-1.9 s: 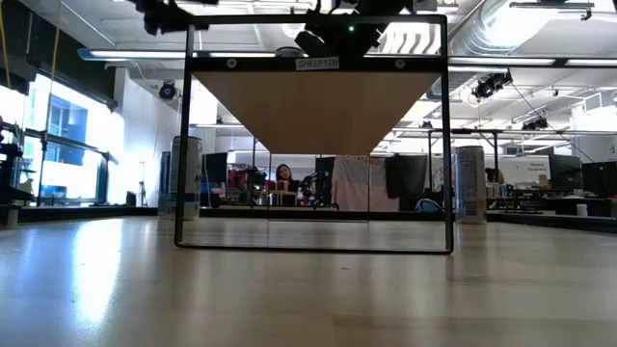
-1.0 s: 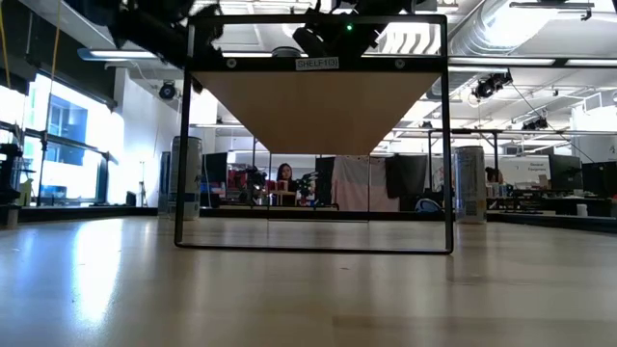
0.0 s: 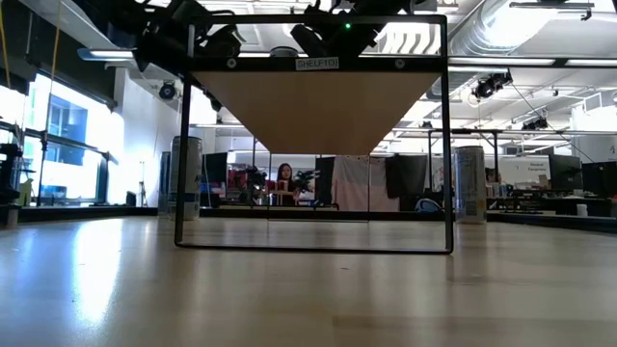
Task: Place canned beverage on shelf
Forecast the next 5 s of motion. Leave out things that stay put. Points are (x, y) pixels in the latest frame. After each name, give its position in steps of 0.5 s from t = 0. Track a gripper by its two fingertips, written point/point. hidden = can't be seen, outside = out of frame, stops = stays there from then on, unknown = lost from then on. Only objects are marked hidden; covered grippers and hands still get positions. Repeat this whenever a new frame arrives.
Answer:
robot's left gripper: (264, 104)/(264, 104) (258, 102)/(258, 102) (257, 109)/(257, 109) (263, 115)/(263, 115) (267, 111)/(267, 111) (257, 96)/(257, 96) (219, 36)/(219, 36) outside outside outside outside
robot's right gripper: (300, 95)/(300, 95) (303, 97)/(303, 97) (316, 79)/(316, 79) (316, 79)/(316, 79) (317, 79)/(317, 79) (317, 79)/(317, 79) (331, 70)/(331, 70) (376, 34)/(376, 34) (416, 4)/(416, 4) outside outside

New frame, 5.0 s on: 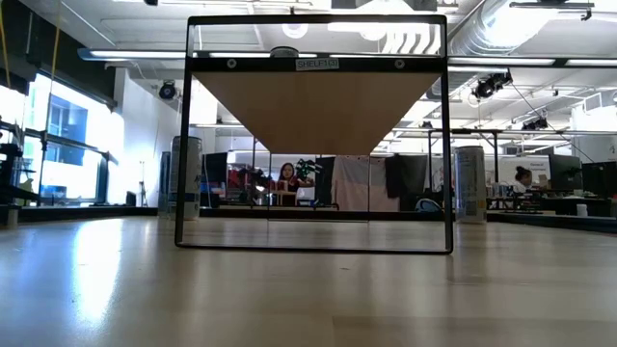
silver and blue beverage can: (185, 178) (185, 178) (185, 178) (185, 178) (185, 178) (185, 178) (185, 178) (185, 178) (187, 178) (187, 152) (206, 107)
robot's left gripper: outside (194, 23)/outside (196, 34)/(208, 15) (193, 70)/(212, 66) (182, 99)/(200, 104) (189, 121)/(209, 124) (184, 137)/(206, 137) (180, 150)/(201, 151) (181, 153)/(200, 155) (180, 135)/(191, 133) (161, 40)/(168, 17)

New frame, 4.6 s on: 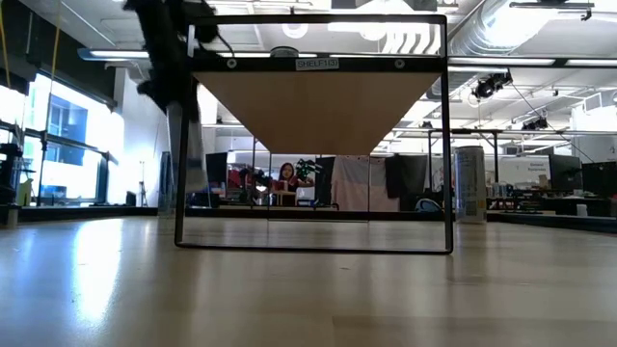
silver and blue beverage can: (187, 146) (211, 98) (235, 50) (258, 2) (308, 3) (306, 8) (307, 8) (307, 9) (307, 9) (305, 11) (318, 14)
robot's left gripper: (178, 122)/(189, 117) (158, 20)/outside outside outside outside outside (268, 0)/outside (268, 1)/outside outside (267, 2)/outside (253, 12)/outside
robot's right gripper: outside outside outside outside outside outside outside outside/(302, 15) outside/(303, 25) outside/(294, 19) (308, 6)/(316, 26)

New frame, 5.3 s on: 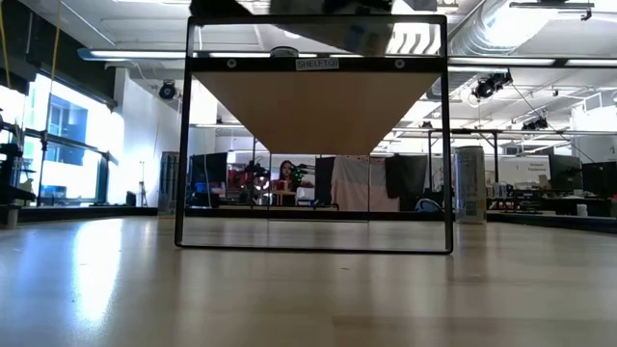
silver and blue beverage can: (331, 16) (380, 15) (357, 2) (334, 11) (309, 22) (297, 28) (295, 28) (293, 30) (289, 31) (250, 82) (239, 96)
robot's left gripper: (251, 17)/outside (224, 26)/(224, 0) outside outside outside outside outside outside outside (223, 26)/outside (196, 19)/outside
robot's right gripper: (325, 10)/(331, 29) (374, 6)/(376, 26) outside outside (304, 13)/(311, 40) (296, 30)/(304, 57) (294, 33)/(303, 63) (294, 35)/(303, 65) (292, 43)/(303, 74) (291, 46)/(303, 82) (291, 48)/(303, 85)

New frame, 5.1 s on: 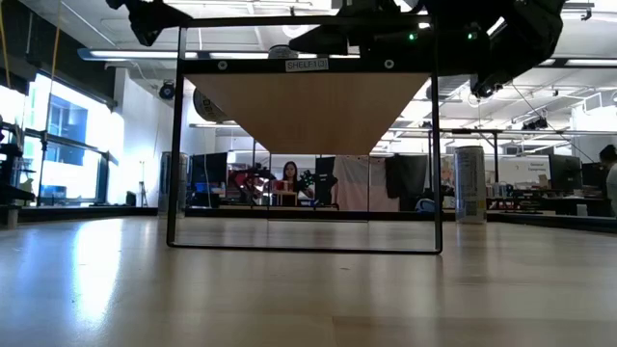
silver and blue beverage can: (239, 96) (241, 99) (244, 101) (248, 103) (252, 106) (256, 108) (262, 107) hidden (337, 18) (325, 5) (324, 0)
robot's left gripper: (193, 22)/outside (189, 36)/(177, 2) (196, 56)/(190, 28) (196, 54)/(190, 26) (196, 54)/(190, 26) (196, 54)/(190, 25) (192, 47)/(183, 12) (174, 4)/outside outside (241, 8)/outside outside
robot's right gripper: (292, 45)/(305, 82) outside/(340, 44) outside outside/(278, 38) (256, 72)/(282, 89) (262, 113)/(286, 121) (276, 107)/(292, 115) (336, 84)/(346, 95) (326, 12)/(335, 44) outside/(310, 10) outside

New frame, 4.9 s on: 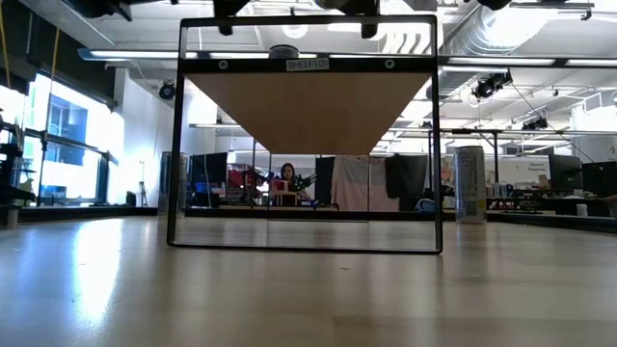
silver and blue beverage can: (324, 0) (326, 0) (322, 0) (295, 12) (300, 27) (315, 32) (314, 43) (312, 45) (319, 43) (320, 41) (317, 38)
robot's left gripper: outside outside outside outside (304, 12)/(308, 1) (311, 39)/(317, 30) (308, 48)/(315, 37) (306, 52)/(317, 34) (314, 54)/(324, 35) (315, 48)/(324, 29) (314, 51)/(324, 28)
robot's right gripper: outside outside outside outside/(335, 9) outside/(382, 5) outside/(383, 11) stops

